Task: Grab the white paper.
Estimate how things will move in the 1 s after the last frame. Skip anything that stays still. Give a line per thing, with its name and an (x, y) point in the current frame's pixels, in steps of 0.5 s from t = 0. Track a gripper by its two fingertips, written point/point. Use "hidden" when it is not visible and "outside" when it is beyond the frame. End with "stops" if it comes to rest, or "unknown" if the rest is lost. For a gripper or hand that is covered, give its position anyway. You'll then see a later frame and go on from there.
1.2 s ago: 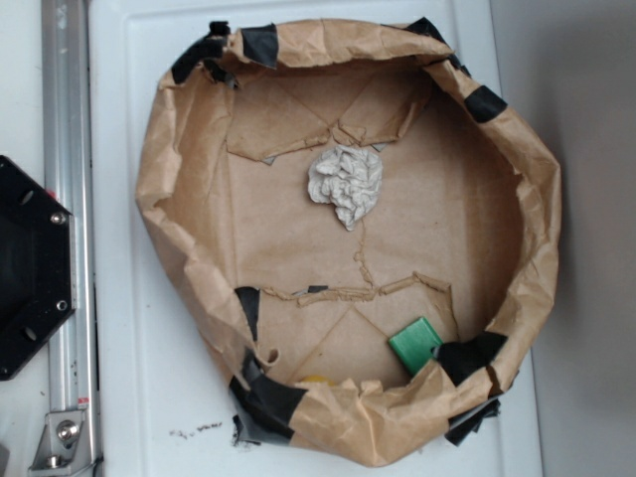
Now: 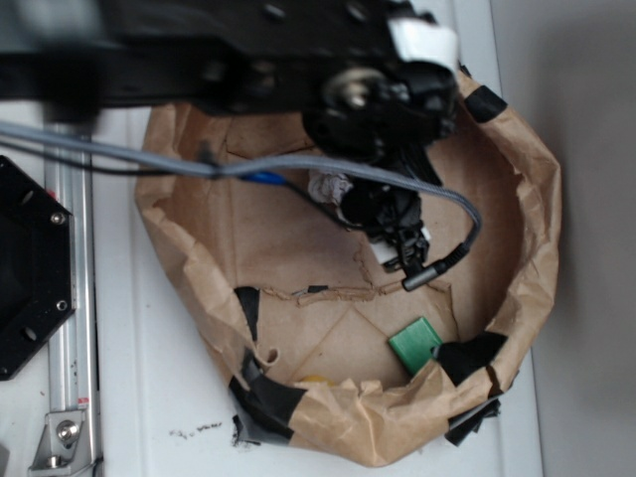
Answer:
robot's right gripper: (337, 114)/(390, 203) (345, 145)/(377, 221) (346, 152)/(367, 219)

